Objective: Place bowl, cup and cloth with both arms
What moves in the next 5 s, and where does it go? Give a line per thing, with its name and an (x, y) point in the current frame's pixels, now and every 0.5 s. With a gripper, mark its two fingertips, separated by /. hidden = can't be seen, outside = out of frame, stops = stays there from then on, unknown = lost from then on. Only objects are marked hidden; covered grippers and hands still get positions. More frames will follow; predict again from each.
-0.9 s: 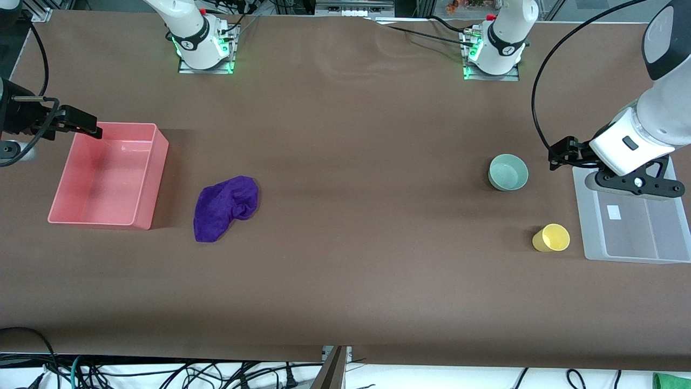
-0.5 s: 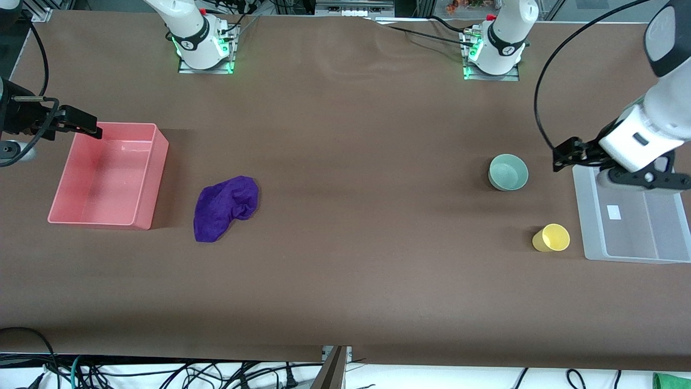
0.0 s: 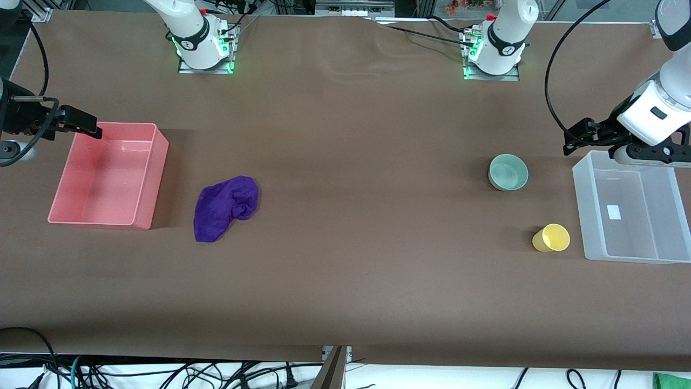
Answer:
purple cloth: (225, 206) (225, 206) (225, 206) (225, 206) (225, 206) (225, 206) (225, 206) (225, 206) (225, 206) (222, 210) (201, 204)
green bowl: (507, 172) (507, 172) (507, 172) (507, 172) (507, 172) (507, 172) (507, 172) (507, 172) (507, 172) (506, 172) (524, 175)
robot's left gripper: (567, 151)/(608, 153) (566, 151)/(607, 153) (556, 149)/(597, 153) (555, 146)/(596, 150) (555, 145)/(596, 149) (554, 144)/(596, 148) (554, 143)/(595, 147) (552, 149)/(589, 150) (524, 165)/(556, 168) (518, 173)/(533, 178) (521, 178)/(522, 179)
robot's right gripper: (55, 136)/(98, 134) (55, 136)/(98, 134) (55, 136)/(98, 134) (57, 137)/(100, 135) (63, 141)/(106, 139) (95, 159)/(133, 158) (166, 196)/(198, 194) (195, 208)/(225, 205) (208, 202)/(235, 199) (224, 202)/(231, 201) (181, 199)/(184, 199)

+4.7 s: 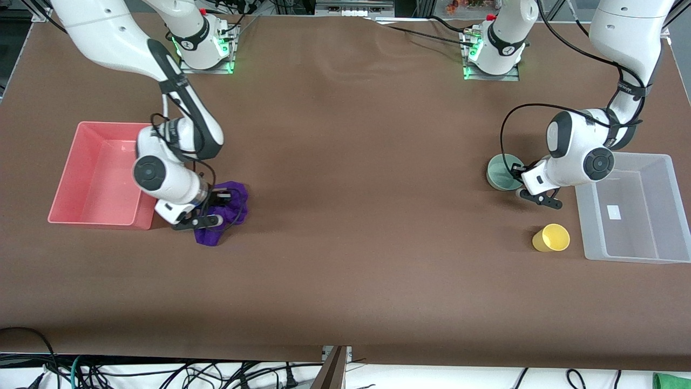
purple cloth: (220, 212) (182, 197) (144, 182) (106, 167) (112, 175) stops
green bowl: (505, 172) (541, 178) (577, 184) (613, 190) (613, 196) stops
yellow cup: (552, 238) (552, 238) (552, 238) (552, 238) (552, 238) (552, 238) (551, 238) (559, 230) (611, 195) (628, 185) (618, 193)
robot's left gripper: (515, 175)/(521, 177) (538, 176)/(539, 176) (623, 177)/(625, 178) (633, 193)/(637, 195) (622, 200)/(647, 215) (562, 231)/(590, 251) (554, 240)/(567, 250) (560, 241)/(561, 241) (636, 196)/(637, 197) (627, 183)/(628, 184) (627, 186)/(643, 204)
robot's right gripper: (219, 205)/(221, 205) (127, 184)/(130, 184) (71, 159)/(74, 158) (83, 160)/(92, 160) (45, 173)/(82, 167) (6, 164)/(57, 152) (28, 153)/(75, 144) (39, 142)/(84, 139) (45, 143)/(89, 140) stops

